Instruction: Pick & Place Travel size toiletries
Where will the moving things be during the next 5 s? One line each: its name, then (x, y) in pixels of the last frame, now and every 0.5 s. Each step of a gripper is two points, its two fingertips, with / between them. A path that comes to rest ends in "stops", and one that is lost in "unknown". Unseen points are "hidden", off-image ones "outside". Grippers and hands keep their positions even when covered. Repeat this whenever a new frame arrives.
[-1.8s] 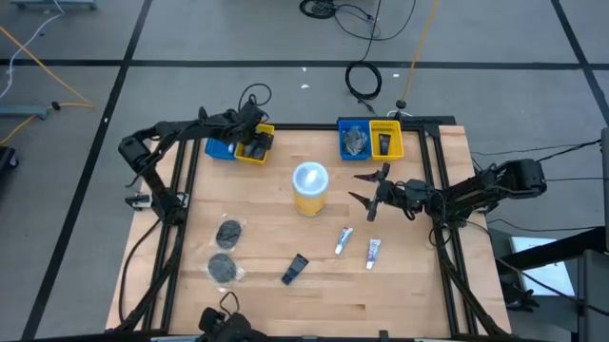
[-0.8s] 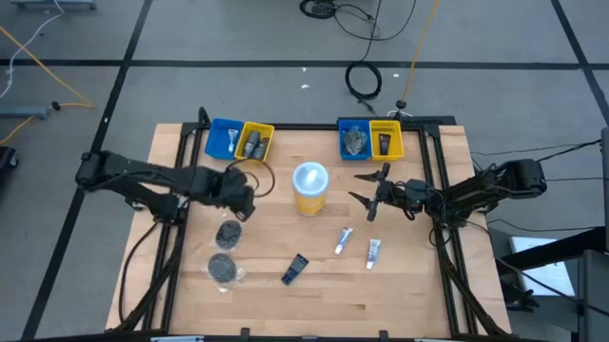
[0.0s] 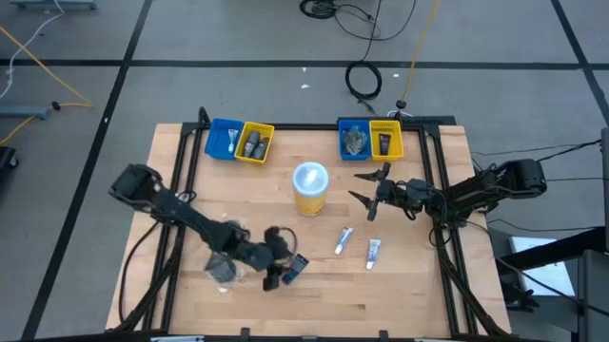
dark gray tube: (295, 269) hidden (295, 269) (301, 260) (307, 251) (313, 245) (320, 244) (327, 243) (345, 230) (365, 205) (374, 165)
robot's left gripper: (295, 256)/(295, 269) (301, 265)/(300, 285) (291, 259)/(297, 277) (290, 261)/(296, 277) (291, 260)/(292, 264) (319, 245)/(319, 251) (326, 245)/(325, 251) (330, 240)/(330, 246) (338, 234)/(335, 246) (322, 233)/(318, 255) (293, 223)/(295, 239)
robot's right gripper: (349, 189)/(354, 175) (349, 188)/(354, 173) (349, 190)/(353, 175) (349, 190)/(353, 175) (349, 191)/(353, 176) (355, 221)/(354, 202) (347, 249)/(342, 236) (334, 248)/(333, 242) (345, 249)/(344, 248) (379, 199)/(379, 199) (394, 150)/(394, 149)

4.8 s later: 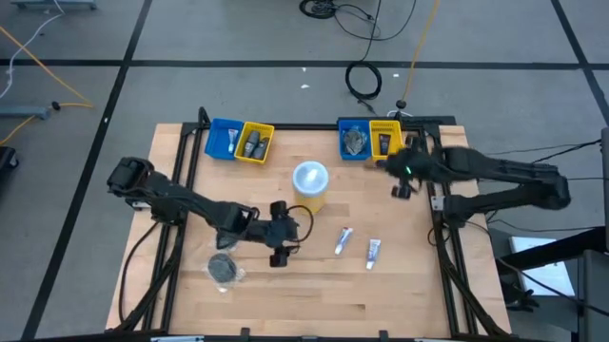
dark gray tube: (374, 165) hidden hidden hidden (384, 140) stops
robot's left gripper: (300, 225)/(301, 244) (284, 210)/(290, 224) (279, 200)/(287, 213) (282, 200)/(289, 213) (283, 199)/(290, 212) (285, 201)/(292, 214) (285, 201)/(292, 214) (285, 201)/(292, 214) (284, 201)/(292, 214) (305, 225)/(310, 240) (336, 244)/(340, 259)
robot's right gripper: (392, 163)/(392, 162) (389, 134)/(389, 134) (385, 139)/(385, 139) (384, 144)/(384, 143) (382, 141)/(382, 141) (378, 138)/(378, 134) (375, 139)/(376, 130) (375, 132)/(379, 121) (366, 188)/(368, 182) (361, 216)/(362, 207) (359, 218)/(360, 209)

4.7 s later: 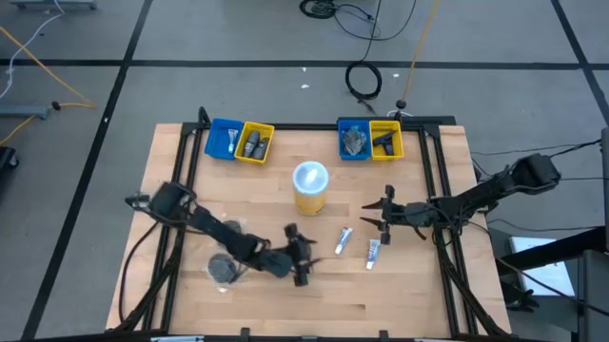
white toothpaste tube: (344, 239) (344, 239) (341, 242) (339, 245) (326, 249) (286, 258) hidden hidden hidden hidden hidden
robot's left gripper: (319, 242)/(322, 257) (340, 240)/(345, 254) (337, 226)/(345, 239) (342, 239)/(343, 242) (326, 253)/(327, 257) (255, 246)/(256, 251) (220, 179)/(223, 181) (218, 150)/(222, 152) (228, 155)/(233, 158) (228, 148)/(237, 155) (208, 143)/(214, 145)

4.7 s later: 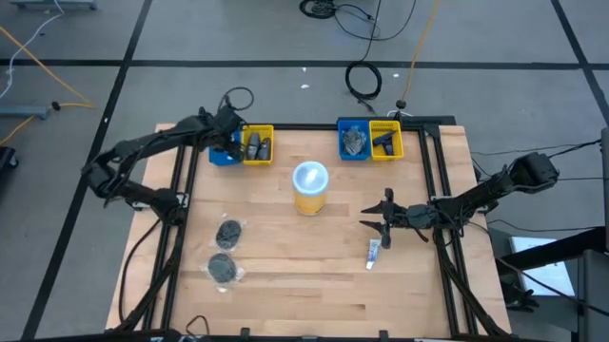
wrapped gray round pad: (228, 234) (228, 234) (228, 234) (228, 234) (228, 234) (228, 234) (228, 234) (228, 234) (228, 235) (254, 232) (288, 229)
robot's left gripper: (224, 142)/(235, 148) (211, 141)/(212, 142) (204, 143)/(204, 143) (212, 144)/(212, 144) (213, 138)/(213, 138) (257, 160)/(257, 161) (263, 226)/(263, 227) (223, 208)/(232, 215) (226, 216)/(230, 219) (249, 217)/(249, 217) (284, 220)/(284, 220)
robot's right gripper: (359, 221)/(360, 212) (359, 220)/(360, 212) (359, 220)/(360, 212) (359, 221)/(360, 212) (359, 221)/(360, 212) (359, 223)/(359, 214) (359, 223)/(359, 214) (356, 221)/(357, 212) (357, 221)/(357, 212) (356, 223)/(357, 214) (344, 231)/(345, 220)

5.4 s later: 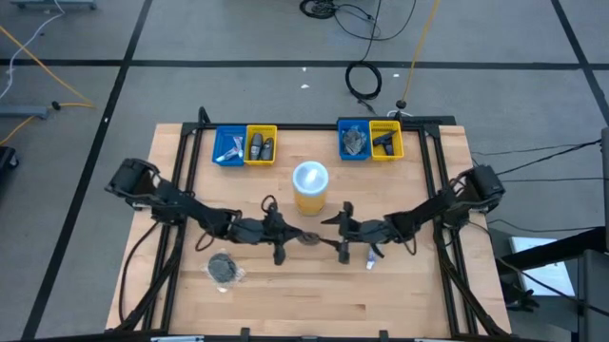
wrapped gray round pad: (307, 238) (307, 243) (346, 202) (354, 151) (355, 138) stops
robot's left gripper: (303, 233)/(303, 233) (308, 236)/(308, 237) (292, 229)/(293, 242) (285, 218)/(288, 228) stops
robot's right gripper: (320, 238)/(321, 223) (315, 242)/(315, 239) (348, 214)/(348, 214) (363, 140)/(363, 140) (357, 130)/(357, 130) (358, 130)/(359, 130) (360, 123)/(366, 116) (363, 129)/(365, 127) (359, 132)/(359, 131) (360, 140)/(360, 140) (356, 218)/(356, 218)

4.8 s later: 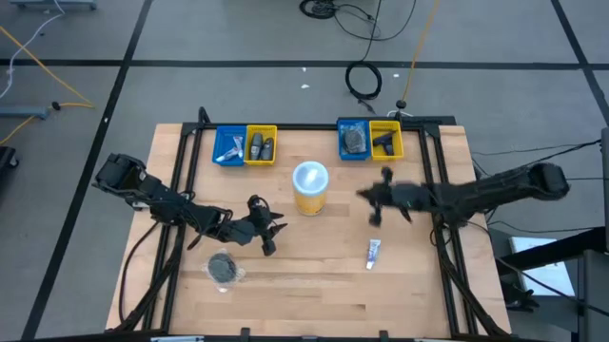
wrapped gray round pad: (222, 269) hidden hidden hidden hidden hidden hidden hidden hidden (203, 267) (203, 267)
robot's left gripper: (286, 216)/(288, 224) (277, 231)/(278, 240) (238, 267)/(239, 276) (246, 270)/(245, 289) (228, 265)/(229, 271) (236, 269)/(236, 269) (212, 257)/(215, 266) (220, 259)/(224, 277) (215, 265)/(217, 276) (235, 266)/(235, 266) (204, 262)/(206, 268)
robot's right gripper: (356, 189)/(356, 189) (354, 232)/(354, 232) (351, 228)/(351, 228) (351, 227)/(351, 227) (351, 226)/(351, 226) (351, 228)/(351, 227) (351, 227)/(351, 227) (351, 227)/(351, 227) (351, 227)/(351, 227) (350, 231)/(350, 230) (351, 234)/(351, 234)

